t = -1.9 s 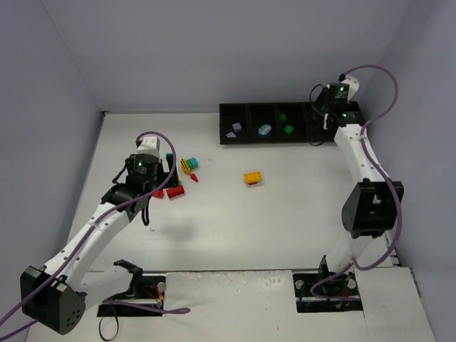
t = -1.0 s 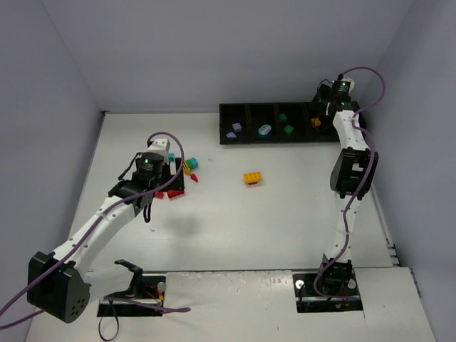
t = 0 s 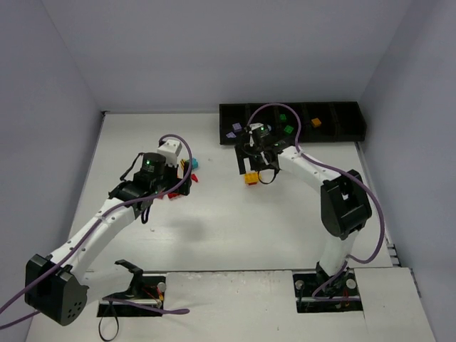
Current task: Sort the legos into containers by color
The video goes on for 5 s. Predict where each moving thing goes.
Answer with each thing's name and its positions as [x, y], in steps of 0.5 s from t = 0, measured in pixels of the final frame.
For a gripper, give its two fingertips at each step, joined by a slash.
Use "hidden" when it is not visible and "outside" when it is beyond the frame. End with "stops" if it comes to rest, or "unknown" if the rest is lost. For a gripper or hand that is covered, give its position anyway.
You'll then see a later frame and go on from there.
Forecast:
long yellow brick: [252, 177] [250, 172] [249, 167] [248, 158] [237, 167] [235, 168] [234, 169] [234, 169] [237, 167] [261, 150] [298, 133]
small red square brick: [252, 182] [250, 176] [248, 171] [247, 162] [233, 171] [230, 172] [230, 173] [230, 173] [232, 172] [227, 179] [219, 185]
robot's left gripper: [169, 176]/[191, 182] [169, 177]/[192, 182] [169, 177]/[192, 182] [185, 175]/[204, 188] [207, 167]/[222, 184] [220, 162]/[232, 181] [225, 163]/[236, 182] [229, 163]/[238, 178] [234, 169]/[237, 174] [227, 176]/[230, 182] [218, 185]/[221, 190]
robot's right gripper: [240, 171]/[262, 167] [240, 183]/[262, 178] [244, 179]/[257, 177] [242, 157]/[253, 156] [235, 168]/[241, 168] [235, 169]/[240, 168] [236, 170]/[240, 169] [236, 170]/[240, 169] [236, 168]/[241, 167] [260, 150]/[265, 151] [312, 119]/[324, 125]

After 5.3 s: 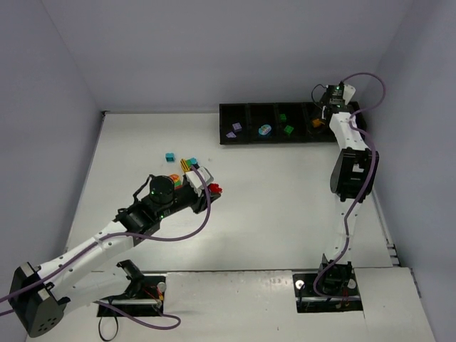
long yellow brick: [322, 122] [319, 124] [316, 130] [316, 130] [316, 130] [316, 130] hidden hidden [316, 130] stops
small red square brick: [214, 189] [219, 189] [224, 185] [228, 176] [229, 175] [230, 175] [259, 155] [295, 132] hidden [348, 130] hidden
robot's left gripper: [216, 188]/[220, 192] [220, 189]/[223, 194] [224, 182]/[227, 187] [228, 174]/[231, 180] [232, 174]/[235, 180] [233, 175]/[236, 180] [224, 164]/[235, 178] [179, 174]/[202, 180] [173, 188]/[197, 191] [172, 189]/[196, 191] [148, 186]/[171, 180]
robot's right gripper: [318, 116]/[329, 122] [310, 110]/[329, 119] [257, 137]/[269, 137] [234, 173]/[242, 169] [228, 179]/[235, 175] [228, 179]/[231, 177] [241, 163]/[245, 163] [320, 109]/[326, 112] [348, 114]/[353, 117] [342, 107]/[355, 114] [290, 106]/[303, 109]

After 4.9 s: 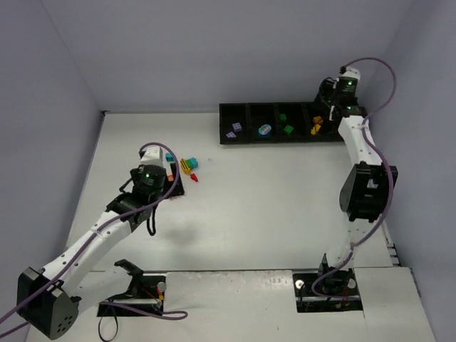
rounded red brick: hidden [157, 193] [159, 192] [177, 194] [177, 197] [177, 197] [177, 197] [180, 199] [185, 200] [213, 187] hidden
long red brick: [175, 192] [175, 192] [173, 192] [192, 184] [196, 180] [196, 180] hidden hidden hidden [196, 180] [196, 180]
green brick: hidden [174, 185] [175, 185] [187, 180] [189, 180] [190, 180] hidden hidden hidden [190, 180] [190, 180]
orange patterned oval brick: [172, 180] [172, 180] [174, 179] [181, 179] [183, 183] [183, 183] hidden hidden [183, 183] stops
robot's left gripper: [156, 185]/[180, 182] [146, 187]/[160, 181] [156, 191]/[166, 185] [175, 189]/[177, 188] [178, 189]/[178, 189] [150, 186]/[167, 176] [117, 192]/[138, 178] [114, 194]/[135, 182] [117, 195]/[138, 183] [132, 193]/[153, 183] [148, 191]/[167, 184]
robot's right gripper: [312, 102]/[324, 107] [262, 154]/[273, 155] [252, 171]/[264, 171] [244, 177]/[255, 176] [241, 180]/[251, 178] [204, 195]/[214, 191] [173, 204]/[184, 199] [172, 199]/[181, 195] [182, 202]/[187, 200] [235, 166]/[241, 165] [337, 117]/[341, 120]

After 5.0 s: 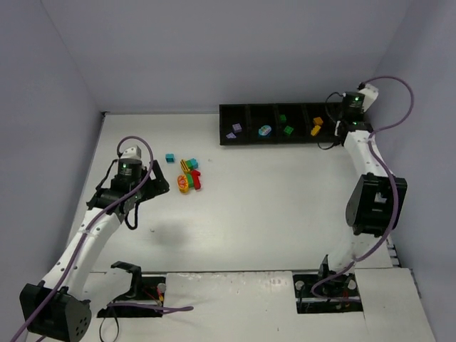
long red brick: [196, 180] [196, 180] [196, 180] [196, 180] [196, 180] [197, 178] [197, 177] [198, 178] [200, 173] [202, 175] [208, 178]
orange patterned oval brick: [183, 183] [183, 183] [183, 183] [183, 183] [183, 183] [184, 183] [185, 184] [185, 185] [188, 182] [193, 186] [199, 189]
robot's left gripper: [148, 191]/[167, 184] [153, 189]/[173, 185] [156, 189]/[176, 187] [168, 184]/[187, 188] [177, 176]/[193, 187] [184, 170]/[196, 181] [186, 180]/[196, 189] [188, 177]/[198, 184] [190, 176]/[197, 182] [194, 172]/[201, 180] [201, 175]/[207, 184]
robot's right gripper: [337, 117]/[342, 119] [346, 111]/[350, 114] [337, 107]/[350, 114] [309, 94]/[322, 98] [272, 154]/[283, 156] [271, 161]/[283, 162] [270, 163]/[281, 164] [268, 167]/[279, 168] [252, 173]/[262, 173] [221, 175]/[232, 176] [207, 179]/[220, 180]

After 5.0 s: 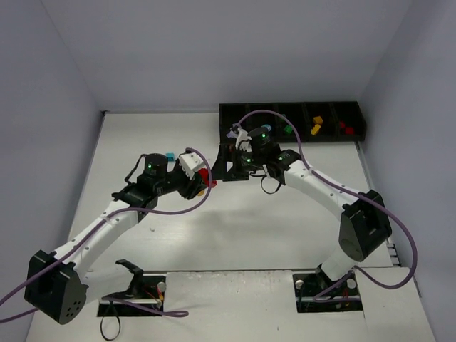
long red brick: [208, 178] [212, 182] [233, 173] [278, 150] hidden hidden [343, 127] stops
green brick: hidden hidden hidden [213, 186] [214, 182] [214, 180] [214, 178] [212, 171] [217, 178] [222, 179] [224, 177]
orange patterned oval brick: [199, 189] [202, 192] [205, 193] [209, 191] [210, 188] [211, 187] [211, 185] [210, 179] [213, 182] [216, 184] [217, 183]
robot's left gripper: [201, 176]/[207, 184] [206, 180]/[211, 188] [210, 184]/[215, 191] [212, 180]/[218, 187] [213, 176]/[219, 183] [213, 177]/[219, 183] [211, 172]/[218, 179] [209, 165]/[216, 171] [215, 169]/[220, 178] [220, 171]/[225, 180] [220, 170]/[226, 181]
robot's right gripper: [207, 179]/[220, 180] [208, 184]/[215, 184] [216, 181]/[220, 181] [280, 144]/[285, 146] [343, 106]/[349, 107] [340, 116]/[353, 116] [324, 92]/[340, 94] [246, 151]/[257, 151] [217, 171]/[228, 171] [214, 175]/[224, 174] [215, 177]/[220, 177]

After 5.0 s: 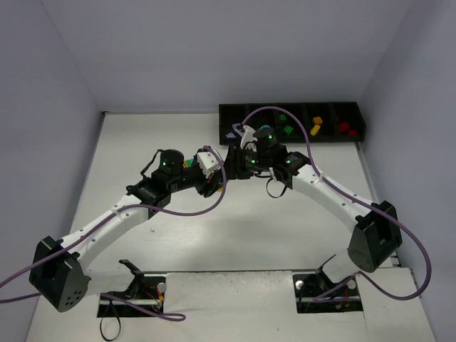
green brick: [224, 177] [228, 173] [237, 166] [236, 159] [234, 156] [236, 154] [250, 146] [288, 131] [296, 127] [297, 132] hidden
orange patterned oval brick: [217, 183] [221, 179] [230, 171] [229, 164] [227, 162] [228, 161] [229, 162] [225, 173] [217, 178] [219, 173] [222, 162]
robot's left gripper: [220, 169]/[227, 181] [211, 163]/[225, 186] [202, 166]/[218, 174] [220, 155]/[226, 162] [226, 152]/[227, 159] [230, 158]/[230, 160] [230, 160]/[230, 162] [224, 171]/[225, 173] [217, 176]/[219, 178] [218, 170]/[221, 171] [222, 159]/[224, 160]
robot's right gripper: [215, 177]/[220, 177] [224, 173]/[228, 173] [232, 166]/[236, 166] [233, 157]/[235, 156] [232, 157]/[233, 155] [232, 155]/[233, 153] [251, 144]/[252, 143] [284, 124]/[289, 124] [285, 110]/[301, 112] [264, 119]/[273, 118] [238, 167]/[242, 161]

